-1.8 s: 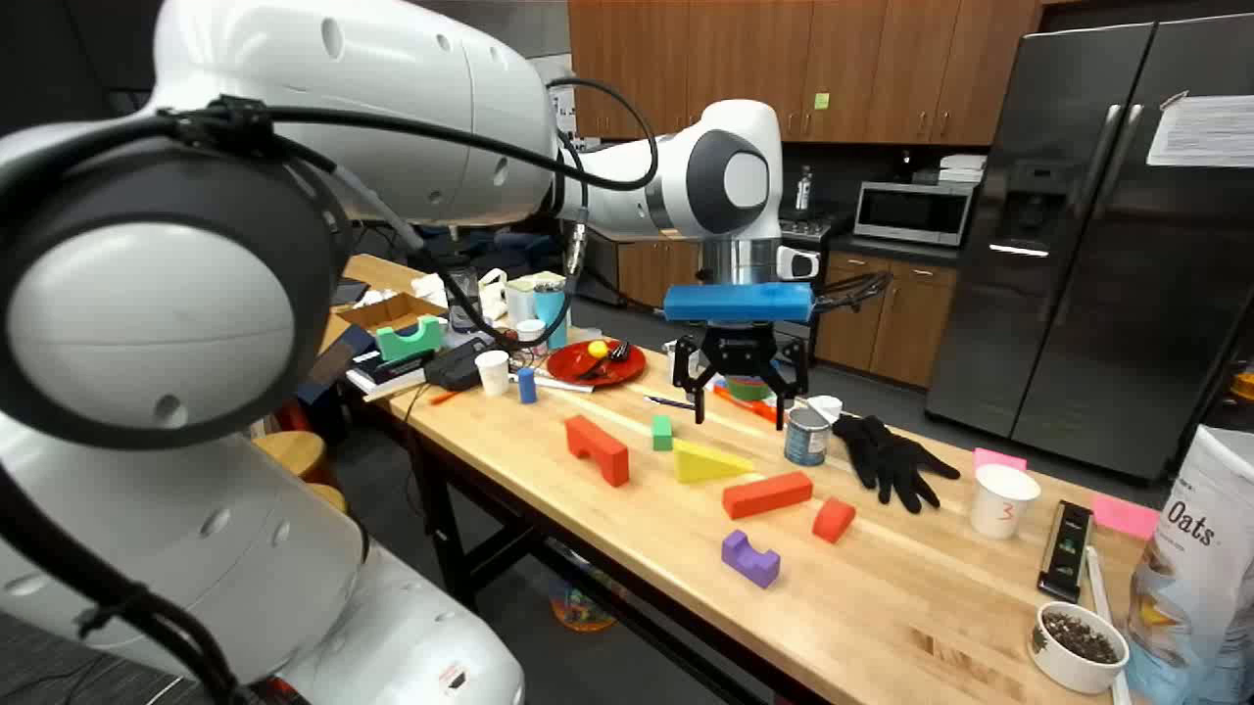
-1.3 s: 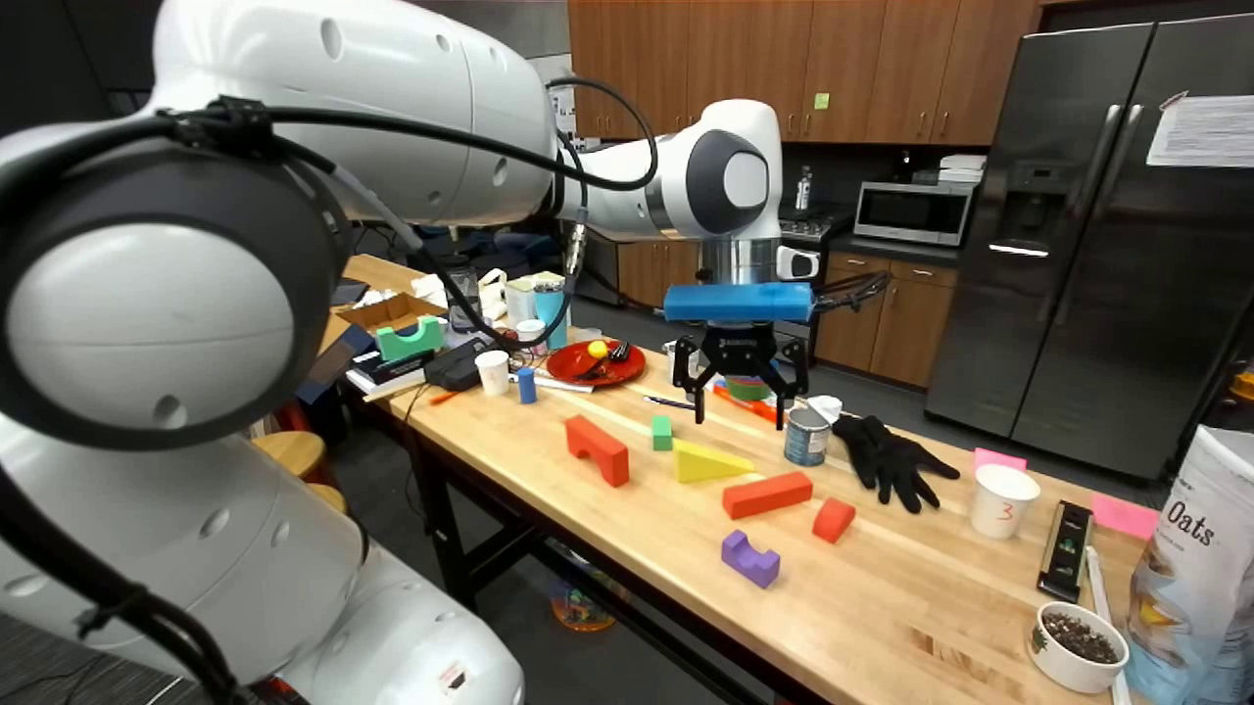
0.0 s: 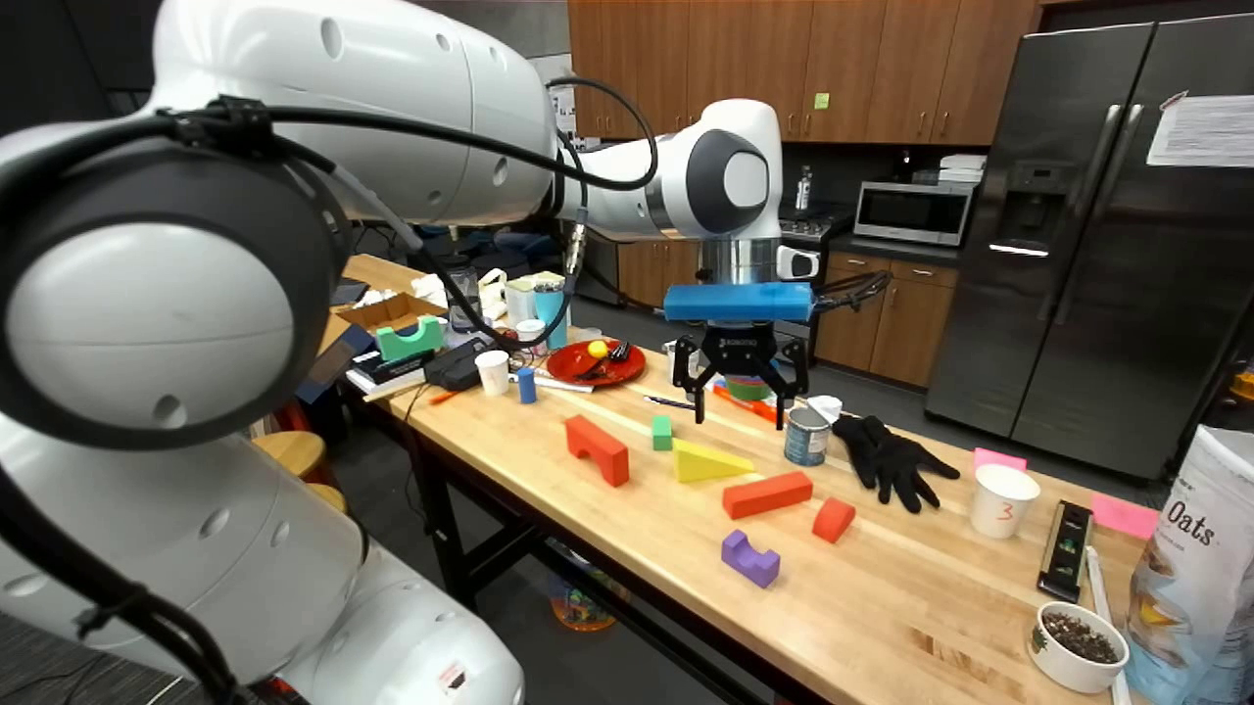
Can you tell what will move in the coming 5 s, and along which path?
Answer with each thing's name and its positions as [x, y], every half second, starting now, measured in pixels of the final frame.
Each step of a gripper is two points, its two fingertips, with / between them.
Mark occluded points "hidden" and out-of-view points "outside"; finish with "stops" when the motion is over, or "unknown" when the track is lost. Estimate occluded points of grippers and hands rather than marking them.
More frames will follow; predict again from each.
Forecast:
gripper: [778, 430]/[705, 424] [778, 430]/[705, 424] [824, 412]/[747, 421] [861, 367]/[797, 395] [818, 428]/[761, 441] [769, 478]/[714, 476] [764, 499]/[708, 491] [798, 503]/[737, 501] [804, 499]/[744, 498] [815, 458]/[761, 472] [785, 462]/[737, 478]

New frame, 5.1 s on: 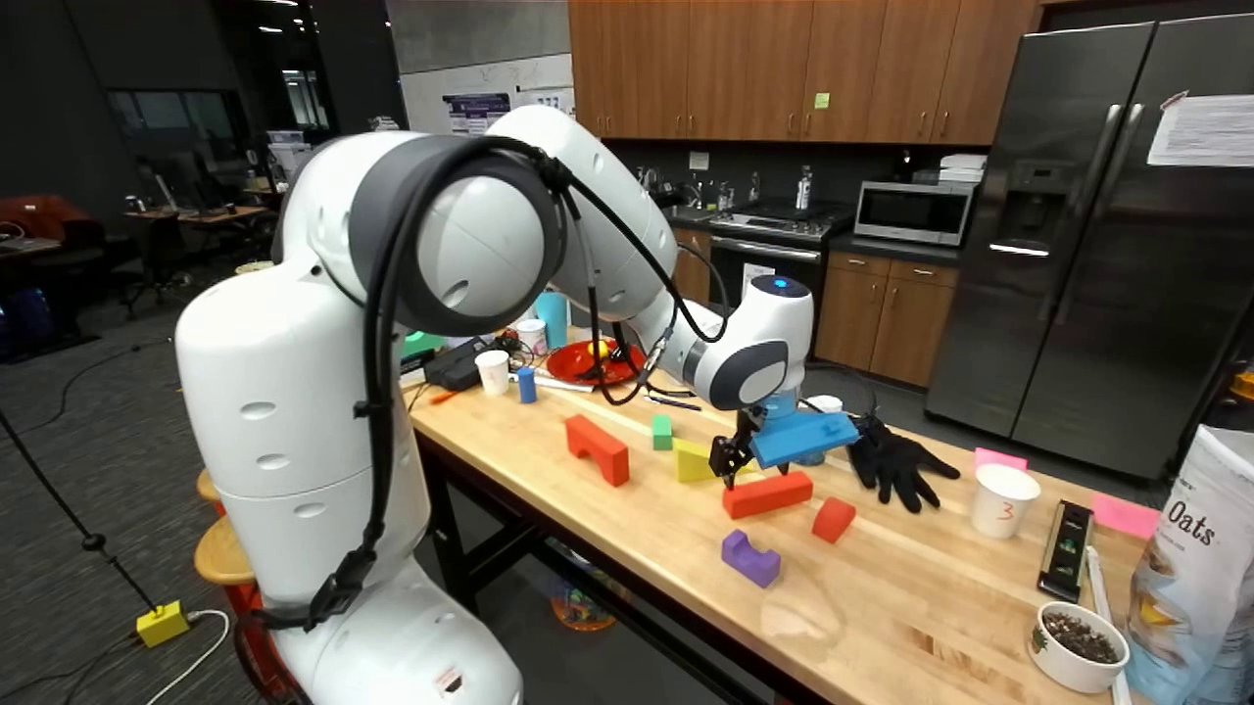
gripper: [780, 473]/[731, 487] [773, 502]/[718, 501] [771, 503]/[716, 501] [736, 474]/[687, 460] [705, 450]/[665, 428] [695, 458]/[658, 435] [706, 465]/[666, 443] [729, 463]/[680, 446] [730, 473]/[682, 446] [726, 478]/[680, 446] [759, 501]/[723, 461]

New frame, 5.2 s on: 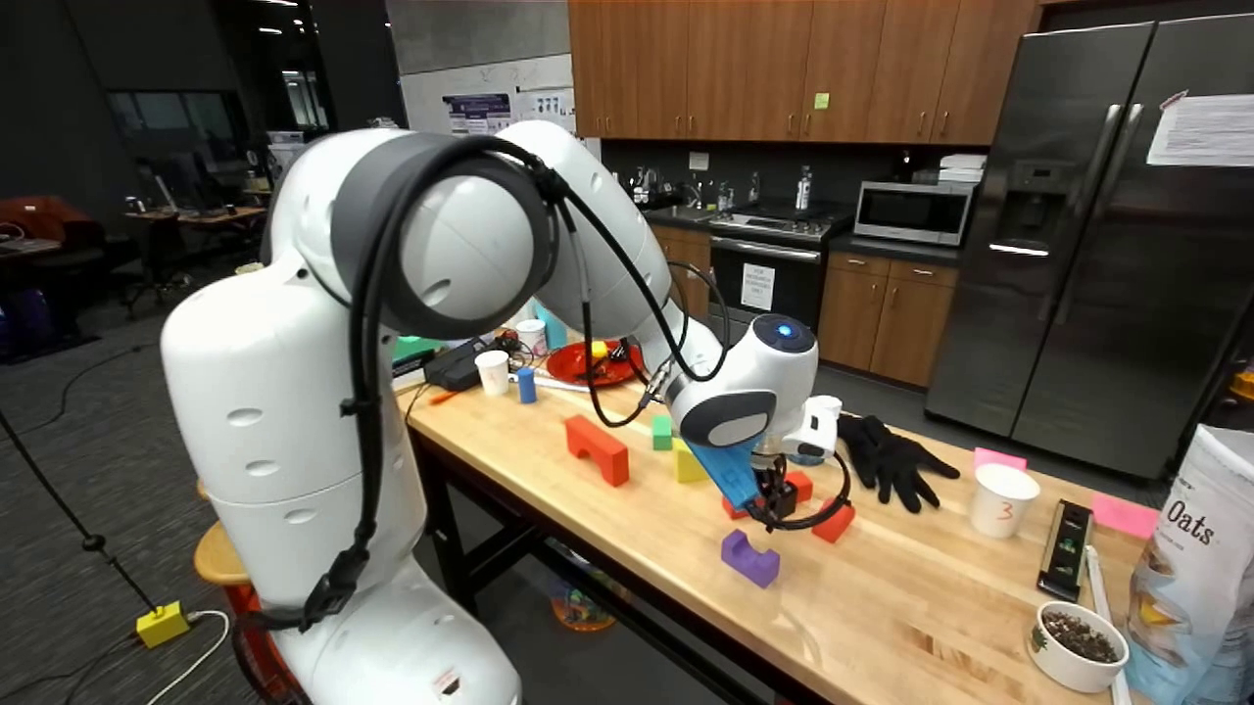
gripper: [768, 515]/[735, 473] [780, 530]/[749, 488] [782, 515]/[761, 487] [775, 500]/[767, 489] [774, 499]/[767, 488] [779, 487]/[771, 477] [779, 472]/[759, 454] [772, 497]/[739, 456] [782, 524]/[750, 479] [785, 514]/[751, 470] [776, 504]/[740, 463]

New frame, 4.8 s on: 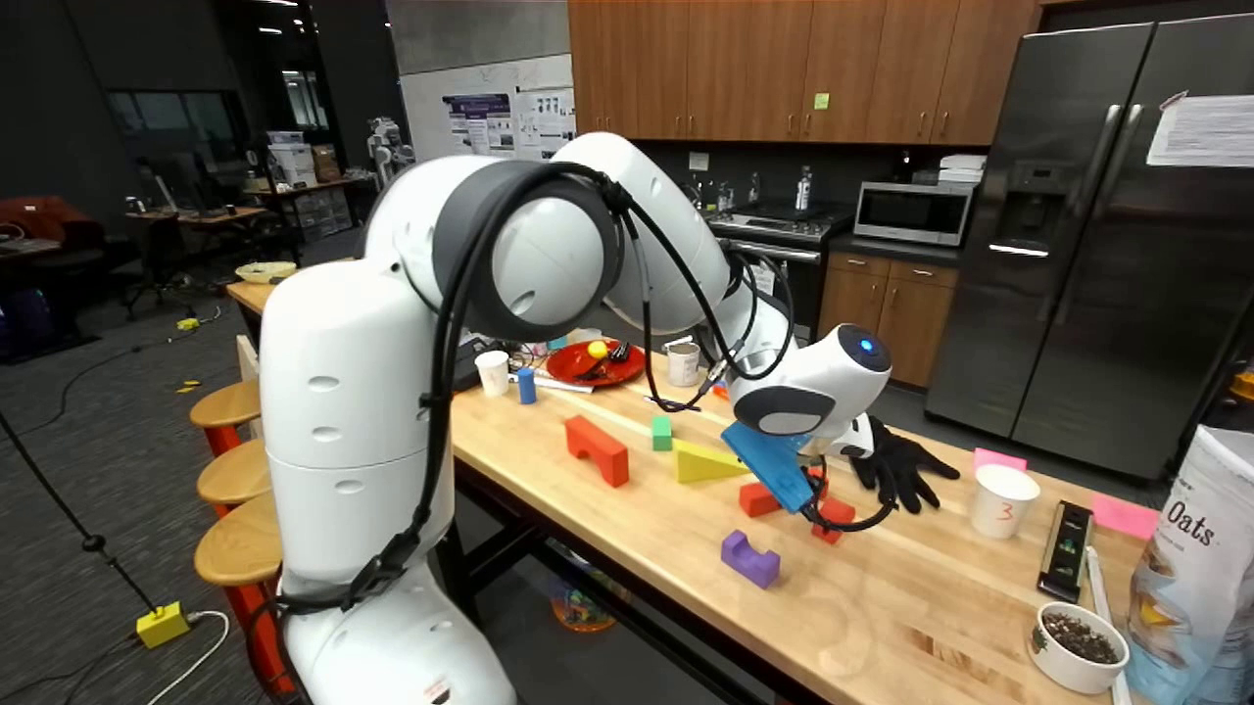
long red rectangular block: [784, 492] [784, 492] [786, 493] [787, 482] [783, 456] [761, 447] [741, 452] [736, 455] [732, 457] [743, 451] [782, 443]
gripper: [780, 502]/[743, 462] [777, 513]/[742, 472] [776, 510]/[755, 484] [777, 499]/[761, 480] [776, 473]/[758, 455] [756, 460]/[734, 446] [725, 480]/[701, 470] [714, 496]/[690, 492] [736, 482]/[711, 482] [744, 475]/[720, 474] [787, 473]/[761, 468]

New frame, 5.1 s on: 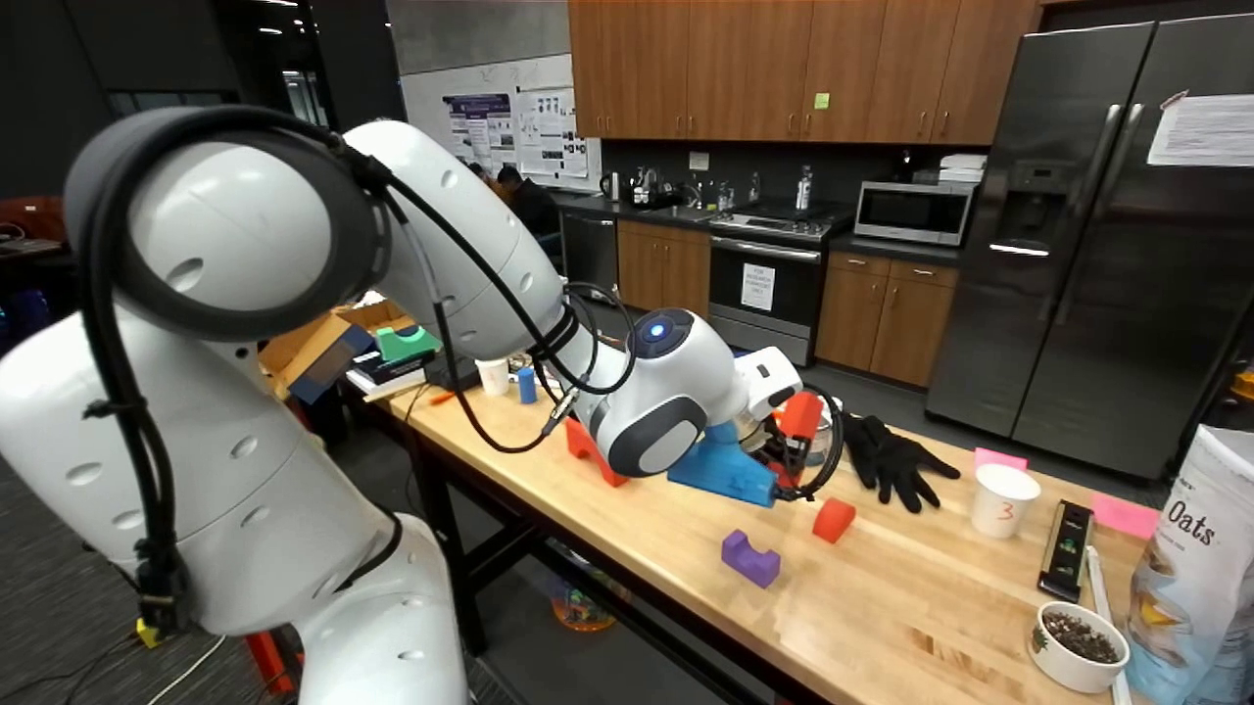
long red rectangular block: [794, 441] [796, 447] [799, 454] [796, 431] [778, 349] [757, 277] [728, 225] [705, 187] [702, 202] [708, 195] [715, 185]
gripper: [796, 469]/[770, 464] [803, 463]/[778, 451] [789, 490]/[768, 470] [790, 454]/[767, 438] [796, 336]/[769, 333] [764, 308]/[739, 312] [739, 268]/[718, 281] [707, 177]/[690, 194] [714, 203]/[696, 215] [727, 219]/[708, 228] [735, 187]/[715, 197]

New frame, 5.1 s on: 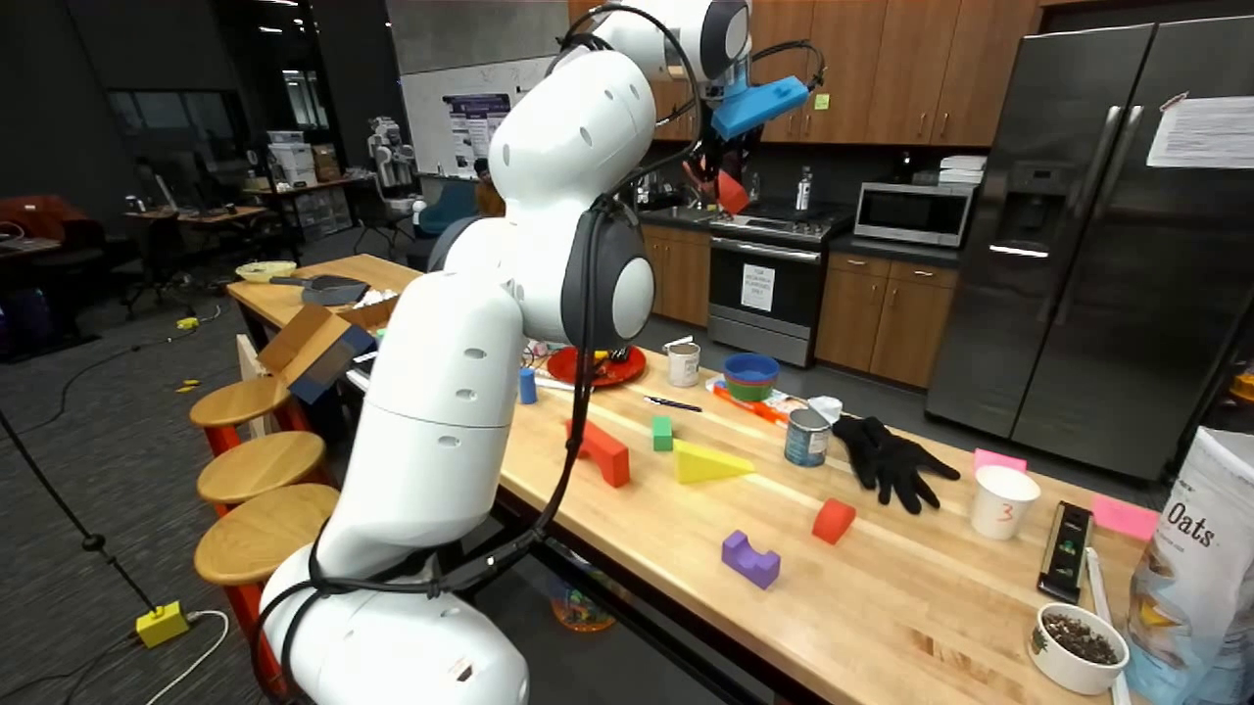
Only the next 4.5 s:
long red rectangular block: [717, 182] [706, 205] [680, 251] [646, 268] [606, 273] [583, 274] [583, 294] [570, 317] [549, 335] [542, 347]
gripper: [735, 187]/[716, 196] [723, 210]/[704, 217] [697, 259]/[679, 262] [664, 276]/[646, 277] [624, 277]/[605, 275] [599, 284]/[579, 280] [599, 295]/[578, 290] [579, 326]/[559, 320] [552, 349]/[533, 340] [548, 357]/[528, 348]

